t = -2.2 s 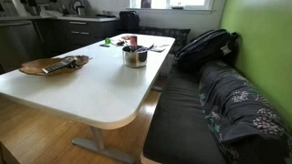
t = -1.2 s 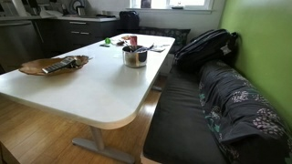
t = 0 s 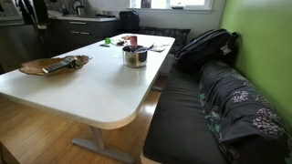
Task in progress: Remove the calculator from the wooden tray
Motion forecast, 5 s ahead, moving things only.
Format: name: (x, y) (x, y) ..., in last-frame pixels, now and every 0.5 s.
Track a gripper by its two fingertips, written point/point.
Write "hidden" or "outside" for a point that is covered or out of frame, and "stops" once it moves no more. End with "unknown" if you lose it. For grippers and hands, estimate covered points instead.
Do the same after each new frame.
wooden tray: (54, 66) (54, 66) (54, 66) (54, 66) (54, 66) (54, 66) (54, 66) (53, 66) (49, 67) stops
metal utensil: (71, 64) (71, 64) (71, 64) (71, 64) (71, 64) (71, 64) (71, 64) (70, 64) (64, 65) (57, 67) (56, 67)
gripper: (43, 36)/(29, 26) (43, 38)/(24, 25) (59, 41)/(43, 32) (64, 46)/(50, 37) (64, 51)/(51, 42) (65, 53)/(52, 43) (65, 63)/(51, 53) (64, 65)/(51, 57) (69, 67)/(57, 60) (73, 62)/(60, 55) (71, 63)/(56, 56)

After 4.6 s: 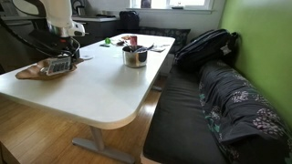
grey calculator: (59, 66) (56, 66) (53, 67) (51, 67) (50, 68) (50, 68) (50, 69) (48, 68) (52, 63) (55, 59) (66, 56)
gripper: (73, 61)/(60, 54) (70, 64)/(54, 57) (63, 68)/(46, 62) (64, 68)/(47, 62) (61, 69)/(43, 63) (61, 72)/(43, 65) (63, 73)/(47, 65) (61, 71)/(50, 64) (50, 62)/(46, 59) (59, 54)/(56, 51) (63, 58)/(60, 54)

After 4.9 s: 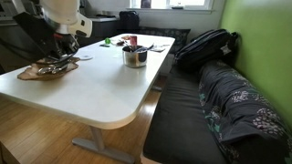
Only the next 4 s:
grey calculator: (61, 55) (80, 59) (99, 63) (115, 67) (120, 70) (123, 74) (127, 82) (130, 87) (131, 89)
gripper: (65, 53)/(62, 50) (58, 59)/(56, 55) (93, 64)/(91, 59) (122, 74)/(121, 69) (122, 75)/(122, 70) (125, 78)/(125, 73) (127, 86)/(128, 82) (129, 93)/(130, 83) (125, 101)/(127, 81)

